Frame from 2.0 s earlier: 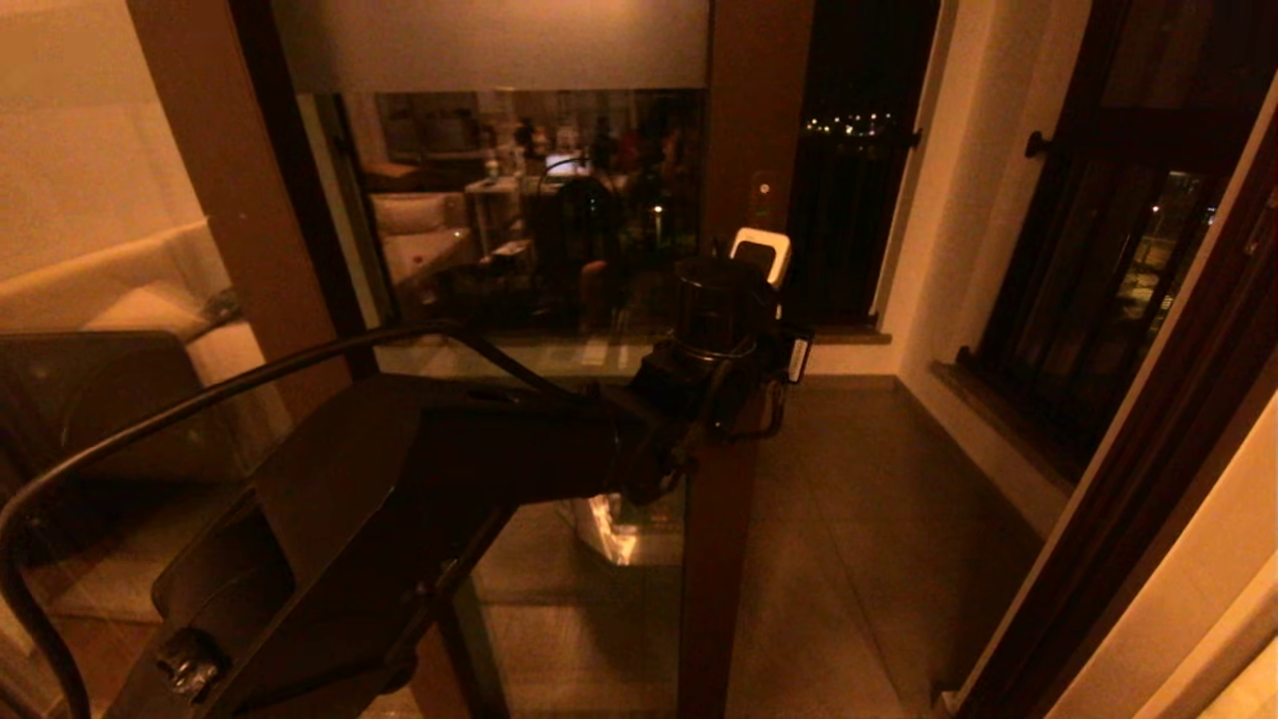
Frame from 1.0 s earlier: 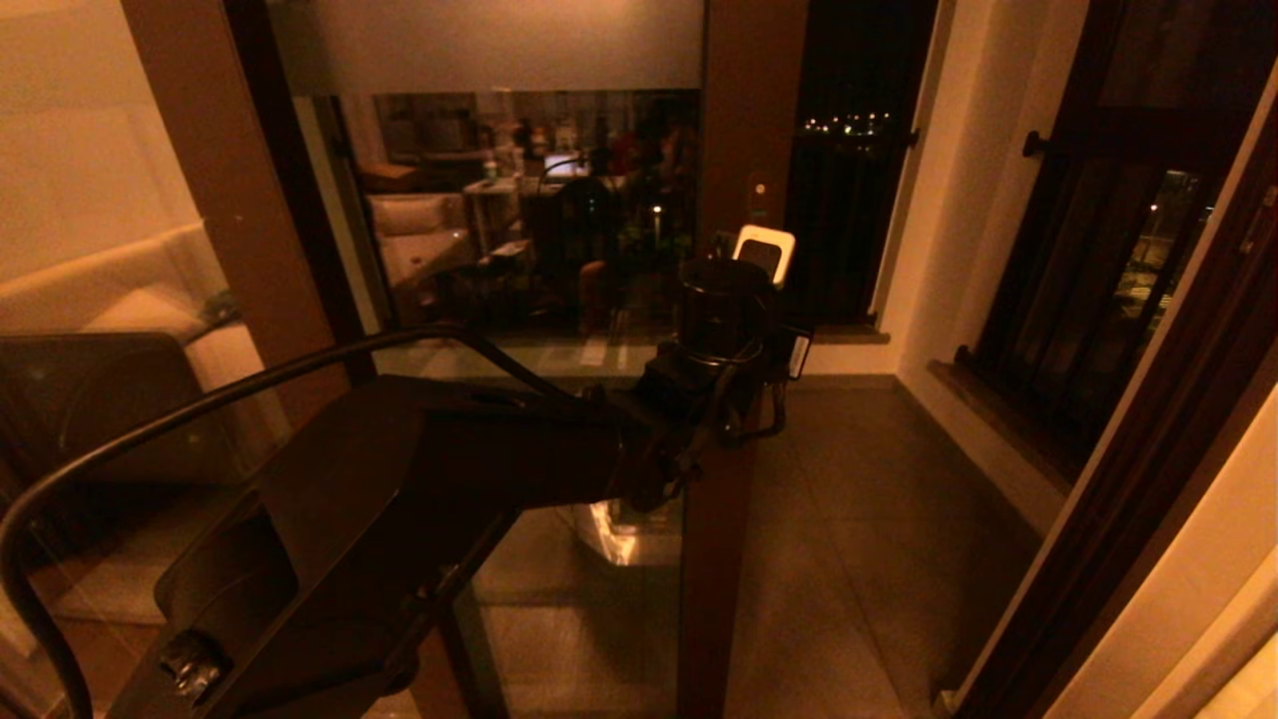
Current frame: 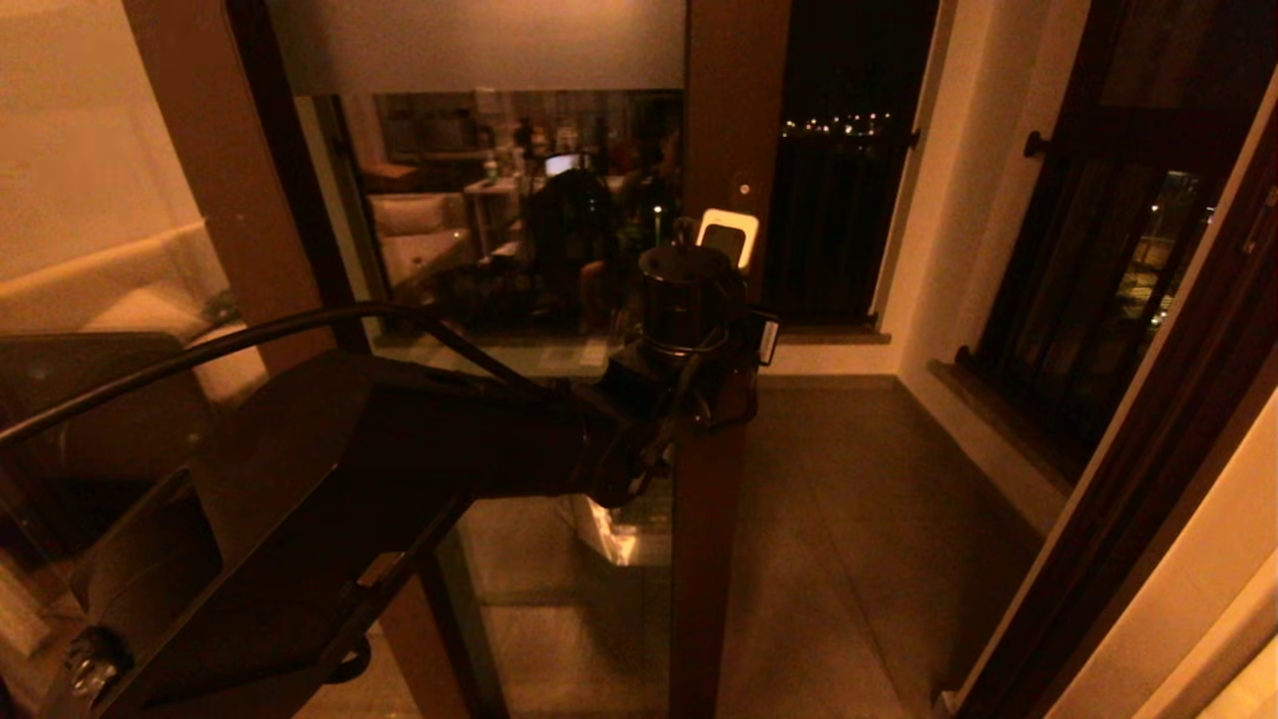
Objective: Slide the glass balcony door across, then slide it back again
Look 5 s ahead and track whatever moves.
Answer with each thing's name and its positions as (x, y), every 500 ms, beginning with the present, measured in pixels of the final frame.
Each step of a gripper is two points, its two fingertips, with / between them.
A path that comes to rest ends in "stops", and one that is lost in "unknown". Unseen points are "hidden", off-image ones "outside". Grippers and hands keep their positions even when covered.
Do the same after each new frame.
sliding glass door: (531, 330) (527, 328) (525, 328) (525, 328) (525, 328) (525, 328) (525, 328) (524, 328) (521, 328) (514, 328) (503, 328)
robot's left gripper: (704, 264)/(707, 265) (692, 277)/(695, 277) (689, 265)/(692, 266) (713, 269)/(717, 270) (731, 248)/(735, 249) (761, 210)/(764, 210) (807, 258)/(810, 258) (767, 282)/(770, 283) (732, 276)/(735, 277) (716, 264)/(719, 265) (707, 243)/(711, 244)

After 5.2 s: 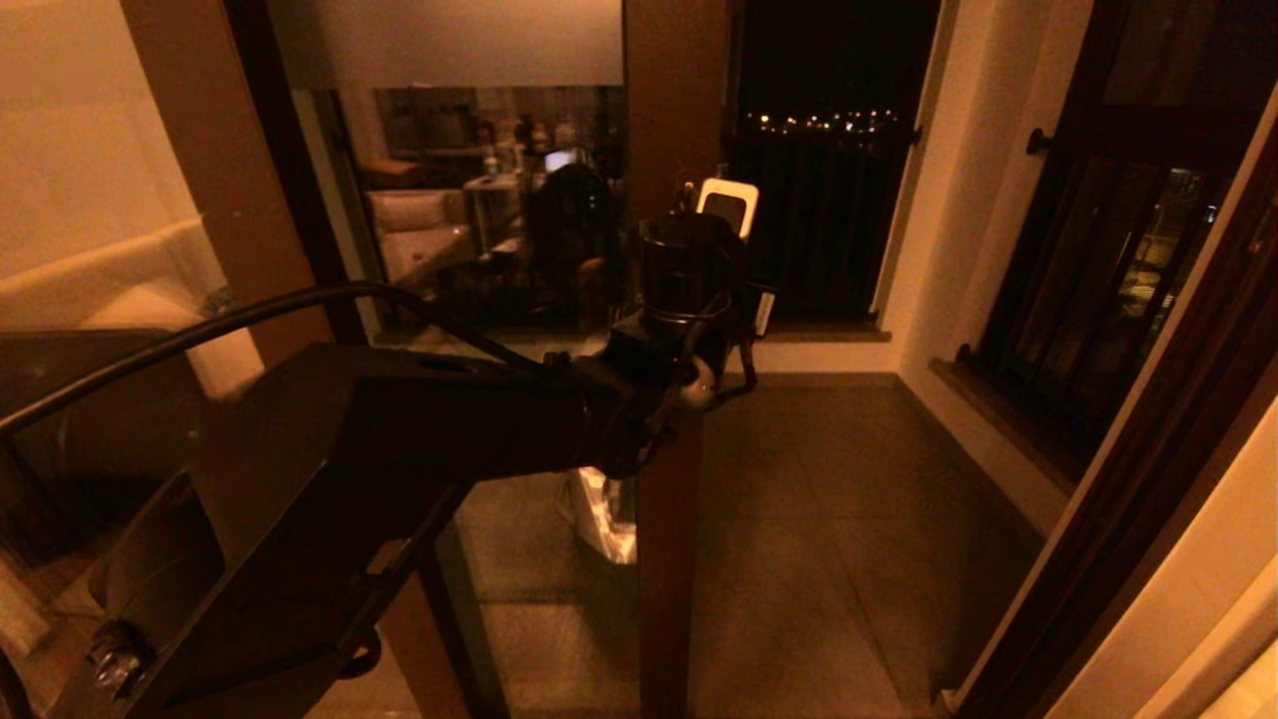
sliding glass door: (499, 328) (494, 328) (481, 328) (466, 328) (449, 328) (440, 328) (426, 328) (412, 329) (397, 330) stops
robot's left gripper: (707, 236)/(710, 237) (690, 233)/(693, 233) (669, 231)/(673, 232) (635, 226)/(638, 227) (614, 226)/(617, 227) (603, 227)/(606, 228) (563, 232)/(566, 233) (539, 233)/(542, 233) (528, 236)/(532, 236) (511, 243)/(514, 244) (505, 229)/(508, 230)

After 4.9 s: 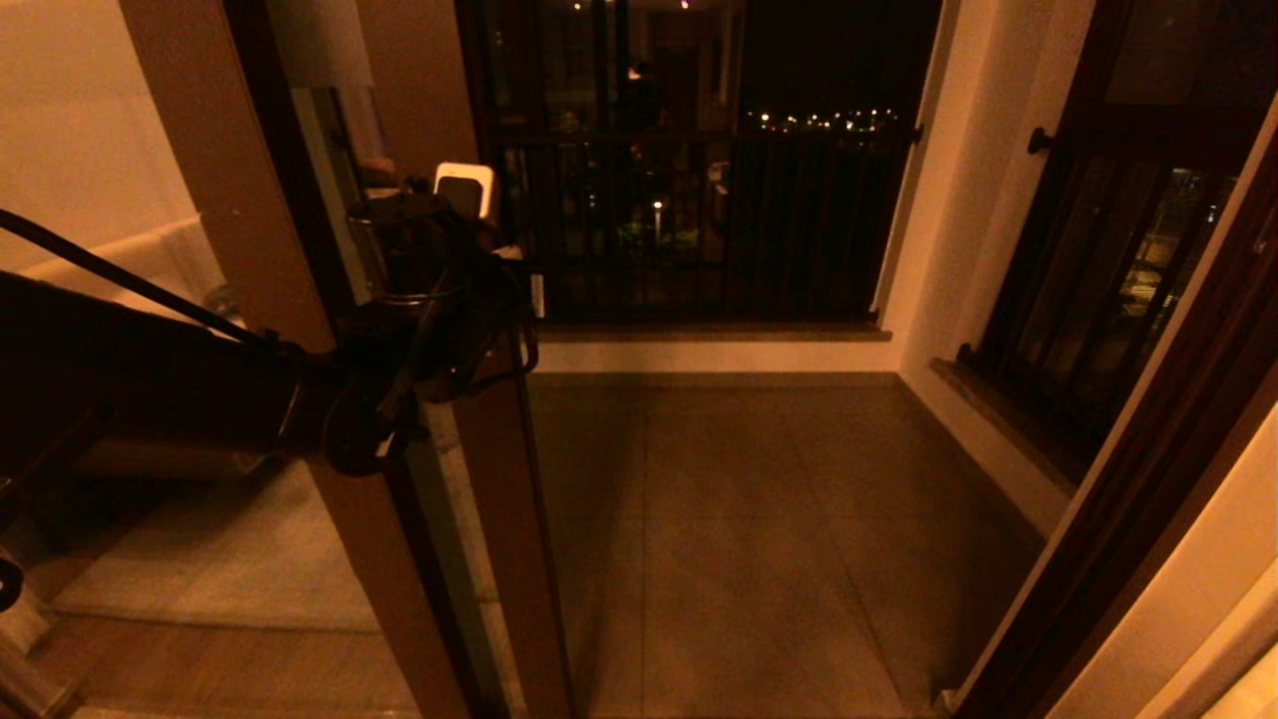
sliding glass door: (393, 330) (393, 330) (391, 330) (386, 330) (379, 330) (377, 330) (374, 330) (370, 331) stops
robot's left gripper: (504, 233)/(507, 234) (503, 231)/(506, 231) (486, 234)/(489, 234) (478, 236)/(481, 236) (470, 239)/(473, 239) (464, 240)/(467, 240) (457, 245)/(460, 245) (447, 246)/(450, 246) stops

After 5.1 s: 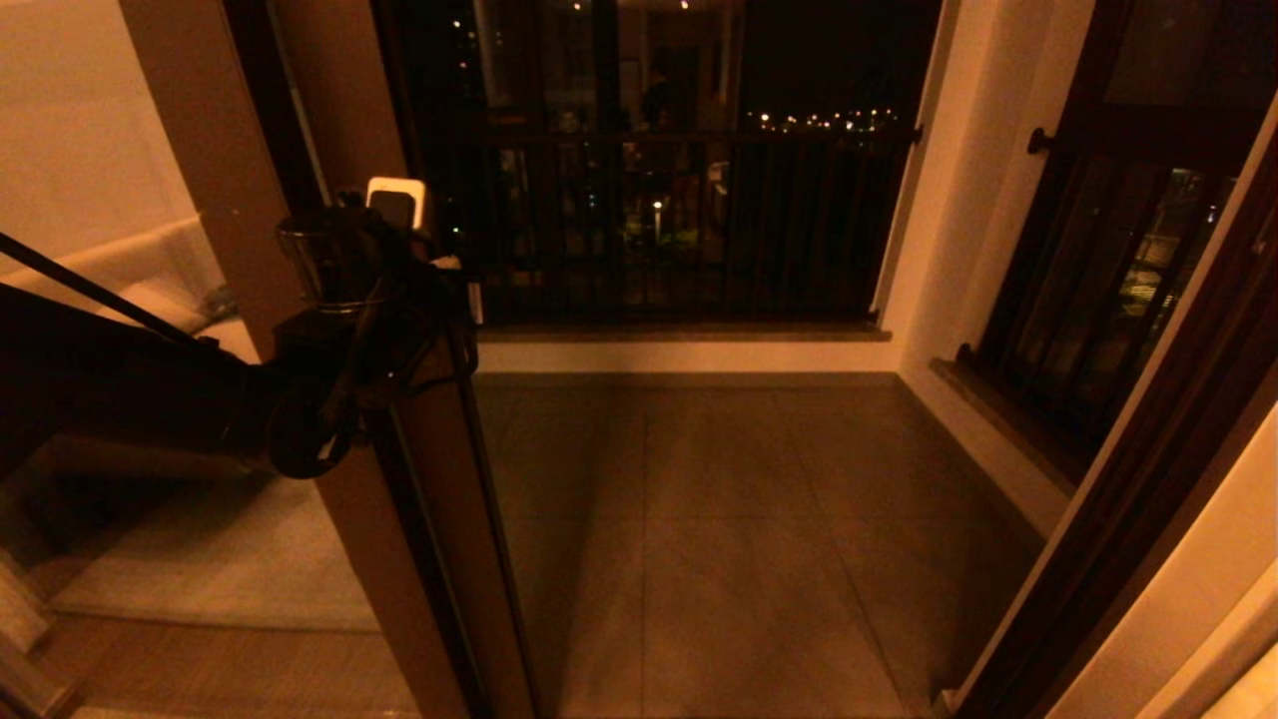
robot's left gripper: (442, 246)/(445, 247) (439, 247)/(442, 247) (437, 248)/(440, 248) (433, 247)/(436, 247) (427, 246)/(431, 246) (424, 246)/(427, 246) (435, 224)/(438, 224) (391, 246)/(395, 247) (1, 225)/(8, 225) outside outside

